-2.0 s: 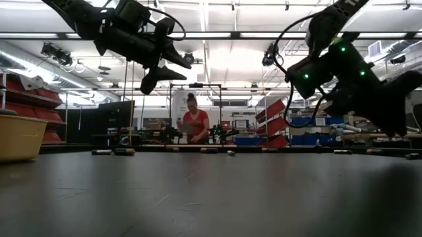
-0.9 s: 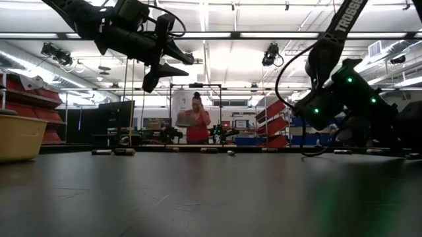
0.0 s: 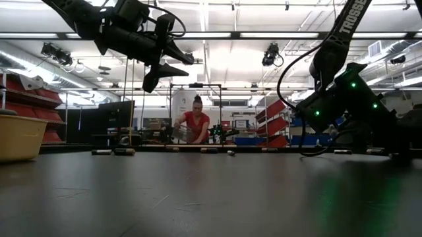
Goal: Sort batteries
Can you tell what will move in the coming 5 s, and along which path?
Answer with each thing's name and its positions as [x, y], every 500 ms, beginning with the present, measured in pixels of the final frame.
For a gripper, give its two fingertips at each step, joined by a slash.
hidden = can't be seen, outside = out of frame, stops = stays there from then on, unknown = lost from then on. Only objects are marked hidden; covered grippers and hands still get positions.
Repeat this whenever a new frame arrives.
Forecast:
black and silver battery: [409, 156] [394, 154] [372, 154] [351, 154] [343, 153] [339, 153] hidden hidden hidden hidden hidden
robot's left gripper: [189, 75]/[193, 64] [190, 73]/[194, 62] [190, 73]/[194, 62] [191, 71]/[194, 60] [191, 70]/[195, 58] [192, 69]/[195, 58] [192, 68]/[195, 57] [192, 68]/[196, 56] [193, 67]/[196, 56] [188, 69]/[193, 60] [189, 66]/[194, 58]
robot's right gripper: [414, 162]/[412, 162] [406, 156]/[405, 156] [381, 126]/[381, 126] [330, 132]/[331, 133] [342, 155]/[338, 153] [343, 160]/[342, 159] [344, 158]/[344, 158] [328, 130]/[328, 130] [317, 74]/[317, 74] [399, 1]/[399, 1] outside

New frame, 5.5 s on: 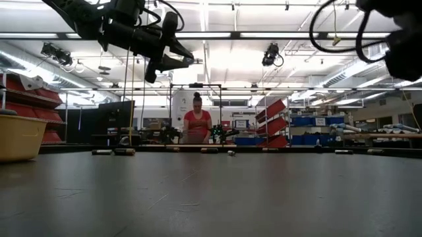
robot's left gripper: [189, 66]/[194, 57] [190, 65]/[195, 56] [191, 65]/[195, 56] [191, 65]/[195, 55] [195, 61]/[197, 49] [196, 56]/[197, 44] [195, 58]/[197, 46] [194, 62]/[197, 51] stops
robot's right gripper: outside outside outside outside [288, 63]/[290, 67] [292, 90]/[293, 90] [305, 105]/[307, 105] [322, 120]/[324, 120] [342, 120]/[345, 121] [416, 116]/[406, 118] outside/[413, 129]

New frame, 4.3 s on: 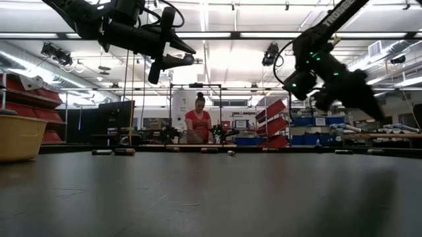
robot's left gripper: [193, 64]/[196, 53] [193, 63]/[196, 53] [194, 62]/[197, 51] [195, 60]/[197, 49] [195, 59]/[198, 47] [195, 58]/[198, 47] [195, 58]/[198, 46] [195, 57]/[198, 46] [196, 56]/[198, 44] [196, 54]/[198, 42] [197, 53]/[198, 41]
robot's right gripper: [384, 117]/[382, 119] outside/[407, 128] outside outside outside outside outside outside [383, 141]/[374, 140] outside/[421, 144] outside

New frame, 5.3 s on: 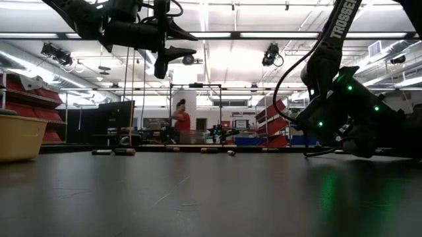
robot's left gripper: [197, 52]/[198, 40] [197, 52]/[198, 40] [197, 51]/[198, 39] [197, 50]/[198, 38] [197, 50]/[198, 38] [197, 50]/[198, 38] [197, 48]/[198, 35] [197, 46]/[198, 34] [197, 49]/[198, 37] [194, 62]/[197, 51] [192, 62]/[196, 51]
robot's right gripper: outside outside outside [420, 129]/[420, 129] outside outside outside outside [342, 76]/[351, 85] [314, 96]/[321, 102] [316, 113]/[321, 117]

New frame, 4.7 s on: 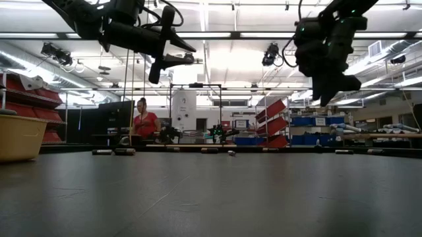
robot's left gripper: [193, 62]/[196, 51] [190, 64]/[194, 53] [190, 63]/[194, 53] [191, 64]/[194, 53] [166, 105]/[174, 97] [134, 102]/[139, 98] [104, 118]/[103, 116] [102, 134]/[101, 134] [105, 139]/[110, 137] [102, 139]/[112, 138] [106, 140]/[118, 138]
robot's right gripper: [315, 100]/[321, 104] [330, 124]/[334, 125] [312, 108]/[314, 109] [298, 119]/[300, 120] [272, 102]/[274, 105] [248, 92]/[250, 95] [244, 88]/[246, 92] [240, 84]/[242, 88] [245, 66]/[247, 71] [250, 67]/[252, 71] [248, 65]/[249, 69]

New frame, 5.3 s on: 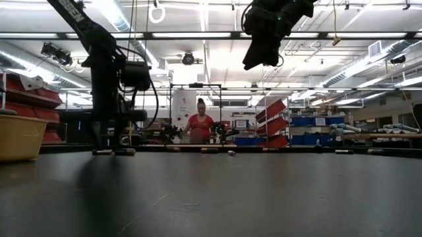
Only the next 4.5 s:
black and silver battery: [102, 152] [99, 152] [96, 153] [94, 153] [92, 153] stops
small dark battery: [108, 151] [120, 132] [133, 114] [148, 92] [177, 56] [204, 27] [219, 21] [219, 24] [218, 34] hidden
robot's left gripper: [100, 151]/[115, 150] [105, 157]/[109, 157] [111, 142]/[113, 142] [151, 94]/[153, 93] [190, 46]/[190, 44] [206, 26]/[206, 24] [225, 18]/[225, 16] [227, 24]/[227, 21] [225, 33]/[227, 23] [217, 40]/[221, 26]
robot's right gripper: [244, 63]/[245, 67] [244, 62]/[245, 67] [244, 62]/[245, 67] [235, 55]/[237, 60] [220, 25]/[220, 33] [212, 17]/[213, 27] [214, 21]/[214, 31] [216, 28]/[216, 29] [218, 34]/[218, 35] [269, 19]/[268, 20]

